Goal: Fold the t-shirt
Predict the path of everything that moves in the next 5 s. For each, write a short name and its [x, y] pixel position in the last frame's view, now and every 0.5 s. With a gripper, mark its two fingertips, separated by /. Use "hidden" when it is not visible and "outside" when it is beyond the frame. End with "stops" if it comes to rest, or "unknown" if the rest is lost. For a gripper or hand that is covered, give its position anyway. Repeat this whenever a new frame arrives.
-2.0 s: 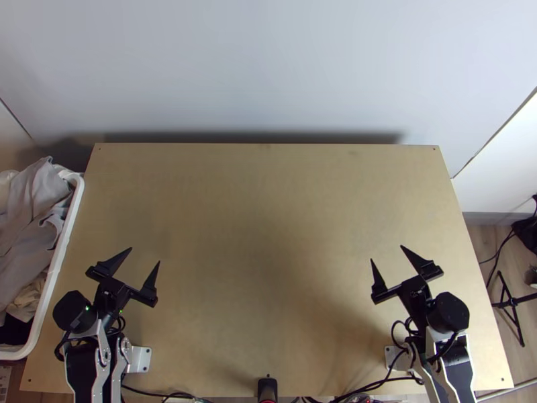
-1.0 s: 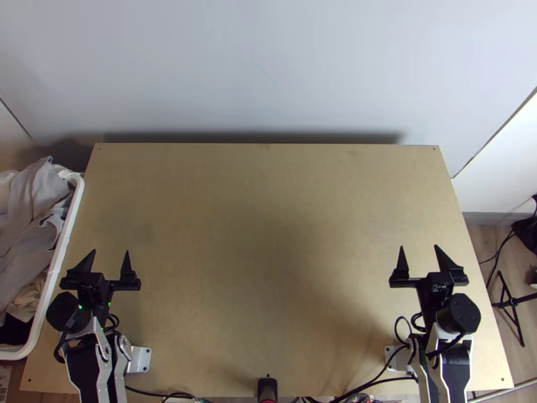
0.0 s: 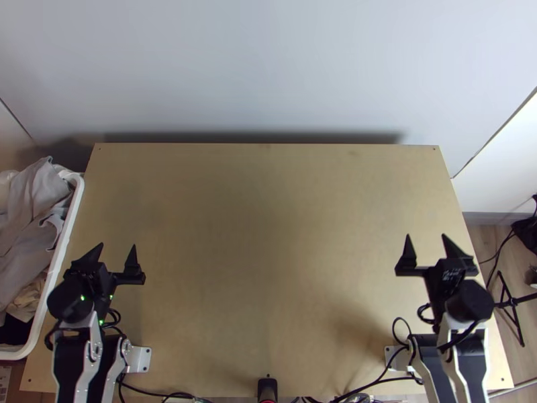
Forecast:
robot's left gripper: [104, 244]/[138, 246] [77, 241]/[110, 236] [40, 256]/[71, 242] [30, 264]/[58, 248] [31, 261]/[57, 246] [37, 254]/[62, 239] [54, 250]/[76, 235] [84, 242]/[86, 241] [72, 252]/[84, 242] [68, 252]/[86, 240] [83, 242]/[94, 236]
robot's right gripper: [406, 232]/[444, 232] [416, 202]/[456, 203] [431, 189]/[475, 191] [431, 187]/[475, 190] [437, 189]/[481, 193] [445, 190]/[490, 195] [457, 190]/[504, 196] [466, 193]/[513, 200] [472, 193]/[520, 201] [472, 191]/[520, 199] [477, 188]/[527, 196]

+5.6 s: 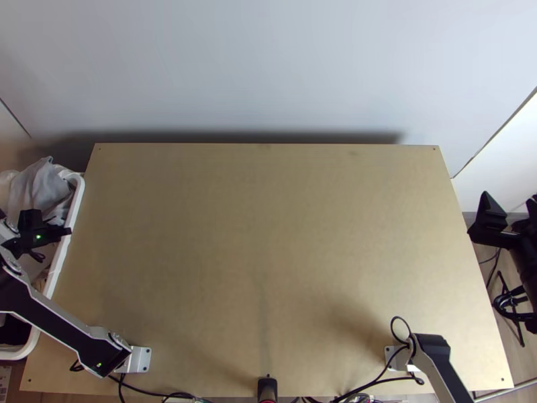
grey t-shirt: [30, 223] [38, 220] [32, 220] [43, 226] [78, 227] [142, 221] [186, 226] [231, 231] [237, 230] stops
robot's left gripper: [96, 237]/[96, 237] [87, 225]/[87, 225] [77, 214]/[77, 214] [103, 196]/[103, 196] [157, 189]/[157, 189] [242, 191]/[242, 191] [329, 213]/[329, 213] [364, 200]/[364, 200] [368, 190]/[370, 192] [338, 183]/[354, 206] [258, 176]/[277, 197]
robot's right gripper: [481, 189]/[529, 198] [475, 190]/[522, 198] [471, 193]/[517, 201] [459, 199]/[503, 206] [448, 215]/[490, 222] [426, 233]/[465, 237] [418, 248]/[455, 250] [420, 253]/[457, 256] [419, 245]/[456, 248] [409, 242]/[445, 244] [355, 241]/[383, 235]

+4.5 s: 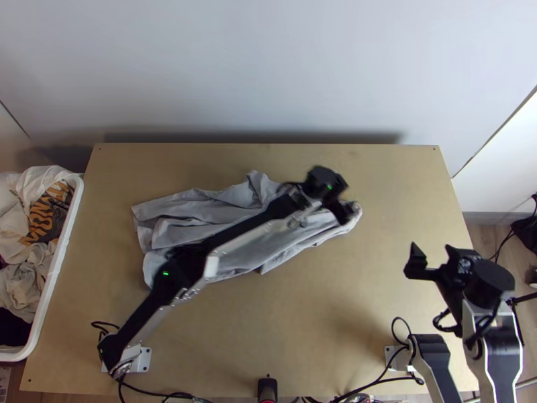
robot's left gripper: [338, 183]/[354, 206] [258, 176]/[277, 197] [197, 175]/[219, 193] [168, 178]/[194, 195] [152, 181]/[178, 196] [150, 183]/[176, 198] [150, 192]/[175, 207] [147, 194]/[173, 209] [152, 201]/[177, 216] [173, 243]/[192, 264] [174, 273]/[189, 297]
robot's right gripper: [409, 242]/[445, 244] [355, 241]/[383, 235] [314, 255]/[336, 247] [292, 269]/[313, 260] [278, 265]/[299, 255] [274, 258]/[294, 250] [281, 250]/[284, 248] [284, 239]/[284, 239] [301, 214]/[302, 214] [311, 198]/[311, 198] [310, 198]/[310, 198]

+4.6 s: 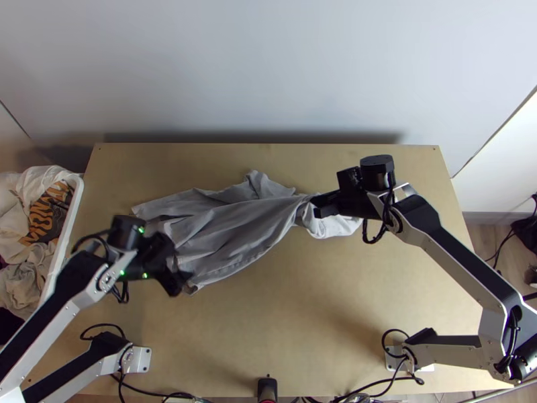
grey t-shirt: [243, 227] [243, 227] [243, 227] [243, 227] [243, 227] [243, 227] [244, 227] [246, 227] [251, 219] [257, 191] [260, 149]
robot's left gripper: [178, 255]/[195, 278] [171, 274]/[186, 296] [177, 277]/[194, 291] [183, 282]/[200, 292] [192, 271]/[208, 281] [198, 280]/[213, 293] [194, 277]/[210, 291] [213, 286]/[213, 286] [193, 257]/[193, 257] [151, 171]/[151, 171] [123, 103]/[123, 103]
robot's right gripper: [310, 198]/[310, 198] [310, 199]/[310, 198] [313, 202]/[313, 202] [316, 202]/[317, 201] [318, 202]/[318, 202] [320, 199]/[320, 199] [320, 197]/[320, 197] [324, 197]/[324, 196] [345, 180]/[345, 180] [367, 148]/[367, 148] [386, 84]/[386, 84]

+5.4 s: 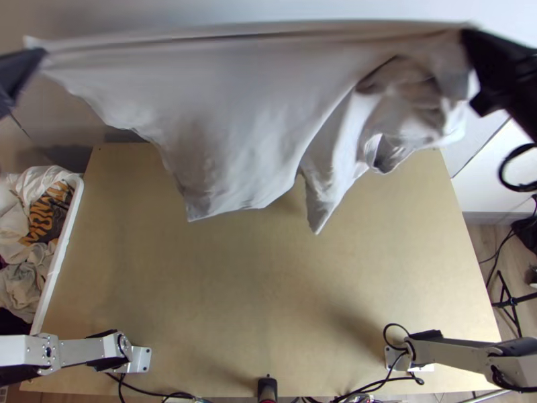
grey t-shirt: [270, 109] [271, 123] [258, 134] [272, 113] [268, 72] [273, 105] [268, 153] [279, 183] [276, 201] stops
robot's left gripper: [40, 48]/[40, 48] [3, 41]/[3, 41] [94, 57]/[94, 57] [128, 42]/[128, 42] [70, 13]/[70, 13] [114, 84]/[114, 84] [151, 129]/[151, 129] [181, 193]/[181, 193] [195, 255]/[195, 255] [180, 250]/[180, 250] [160, 228]/[160, 228]
robot's right gripper: [479, 16]/[479, 16] [488, 14]/[488, 14] [393, 50]/[393, 50] [399, 26]/[399, 26] outside [424, 44]/[424, 44] [381, 124]/[381, 124] [355, 187]/[355, 187] [323, 244]/[323, 244] [333, 233]/[333, 233] [338, 220]/[338, 220]

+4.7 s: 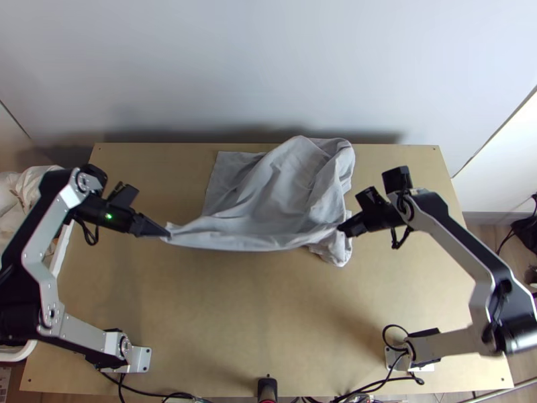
grey t-shirt: [276, 203] [276, 203] [276, 203] [276, 202] [276, 202] [275, 205] [275, 208] [277, 220] [279, 234] [281, 241] [281, 243]
robot's left gripper: [168, 236]/[168, 236] [166, 232]/[166, 232] [170, 239]/[170, 239] [167, 243]/[167, 243] [167, 242]/[167, 242] [164, 243]/[164, 243] [161, 246]/[161, 246] [163, 254]/[163, 254] [174, 288]/[174, 288] [177, 303]/[181, 312] [168, 266]/[180, 280]
robot's right gripper: [338, 227]/[338, 227] [338, 218]/[339, 218] [329, 237]/[349, 227] [330, 269]/[351, 253] [331, 259]/[352, 245] [333, 247]/[337, 245] [335, 259]/[336, 258] [340, 292]/[340, 291] [368, 319]/[368, 318] [377, 319]/[379, 308] [369, 270]/[383, 252]

